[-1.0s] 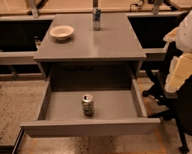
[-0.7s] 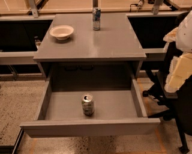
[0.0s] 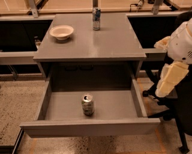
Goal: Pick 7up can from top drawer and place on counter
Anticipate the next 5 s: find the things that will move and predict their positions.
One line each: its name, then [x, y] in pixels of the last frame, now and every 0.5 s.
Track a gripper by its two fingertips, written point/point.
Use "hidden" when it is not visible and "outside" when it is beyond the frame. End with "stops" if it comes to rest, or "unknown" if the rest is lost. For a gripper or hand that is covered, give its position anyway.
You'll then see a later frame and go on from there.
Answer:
green and silver 7up can: [88, 104] [88, 104] [88, 104] [88, 104] [88, 104] [88, 104] [88, 104] [88, 105] [86, 106] [89, 102] [97, 87]
white robot gripper with yellow fingers: [159, 94]/[155, 46] [142, 95]/[140, 52] [129, 97]/[129, 57] [117, 99]/[120, 62] [105, 101]/[112, 67] [96, 106]/[101, 75] [89, 111]/[95, 82] [84, 114]/[89, 89] [80, 111]/[82, 97] [83, 104]/[85, 92] [92, 88]/[93, 76]

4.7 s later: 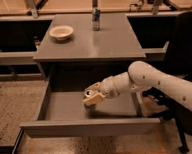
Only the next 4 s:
green and silver 7up can: [90, 100] [101, 80] [109, 63] [112, 57] [108, 48] [104, 37] [102, 33] [101, 34] [100, 34]
white robot gripper with yellow fingers: [84, 102]/[86, 91] [96, 80]/[97, 68] [105, 63]/[105, 52] [107, 56]/[107, 45] [103, 48]/[105, 36] [98, 35]/[102, 26] [96, 31]/[100, 22] [95, 31]/[98, 23] [94, 31]/[97, 24]

